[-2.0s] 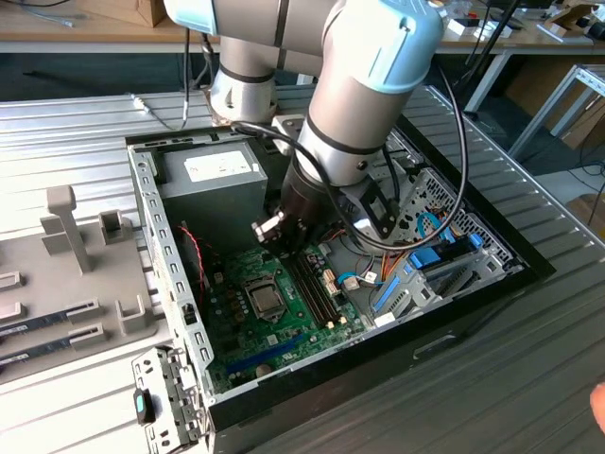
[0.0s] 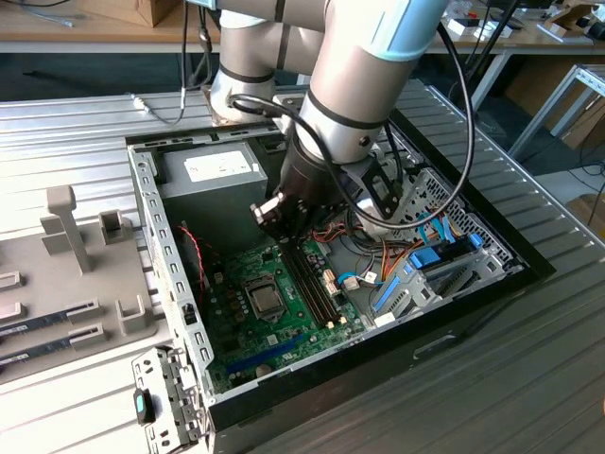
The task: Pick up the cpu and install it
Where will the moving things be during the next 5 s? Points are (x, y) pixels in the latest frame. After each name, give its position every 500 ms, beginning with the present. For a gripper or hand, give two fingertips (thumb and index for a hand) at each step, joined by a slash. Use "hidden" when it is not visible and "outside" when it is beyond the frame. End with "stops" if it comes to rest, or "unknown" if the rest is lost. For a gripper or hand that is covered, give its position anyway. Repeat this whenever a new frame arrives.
gripper: (287, 248)/(286, 248) (283, 240)/(283, 240) (279, 235)/(279, 236) (277, 240)/(277, 240) (278, 243)/(278, 243) (279, 246)/(279, 246) (280, 249)/(280, 249) (281, 252)/(281, 252) (282, 253)/(282, 253) (284, 258)/(284, 258) (285, 262)/(284, 262)

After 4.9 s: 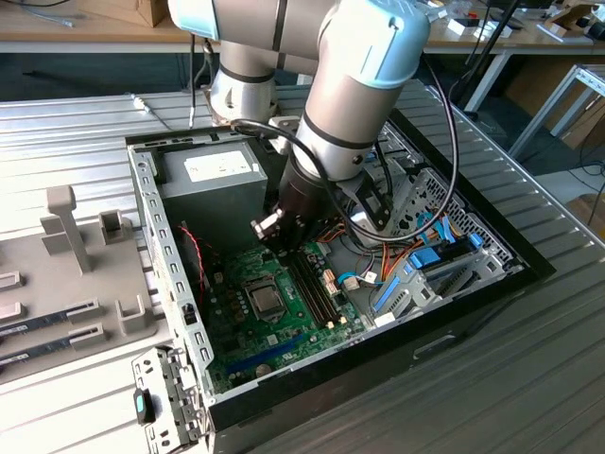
gripper: (285, 261)/(285, 261) (285, 266)/(284, 266) (285, 272)/(285, 272) (287, 278)/(287, 278) (289, 286)/(289, 286) (292, 294)/(292, 294) (294, 300)/(294, 300) (295, 303)/(294, 303) (296, 308)/(296, 308) (301, 310)/(301, 310) (301, 310)/(301, 310)

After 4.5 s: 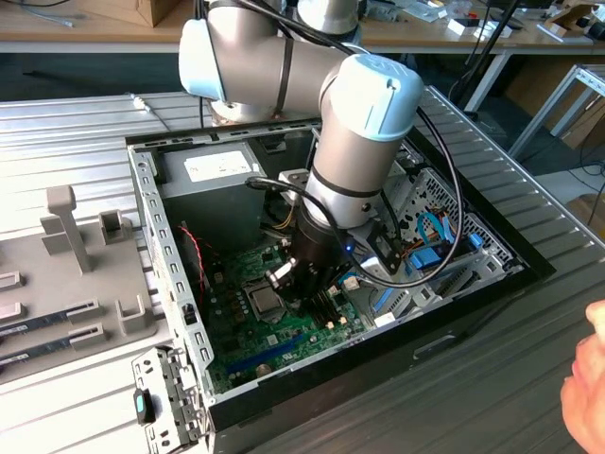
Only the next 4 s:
human hand: (578, 364)/(591, 310) (582, 366)/(593, 320) (586, 369)/(596, 330) (590, 371)/(598, 339) (593, 373)/(600, 347) outside outside outside outside
gripper: (301, 310)/(301, 310) (301, 310)/(301, 310) (304, 311)/(304, 311) (298, 312)/(298, 312) (295, 312)/(295, 312) (296, 307)/(296, 307) (299, 301)/(299, 301) (304, 294)/(304, 294) (305, 290)/(305, 290)

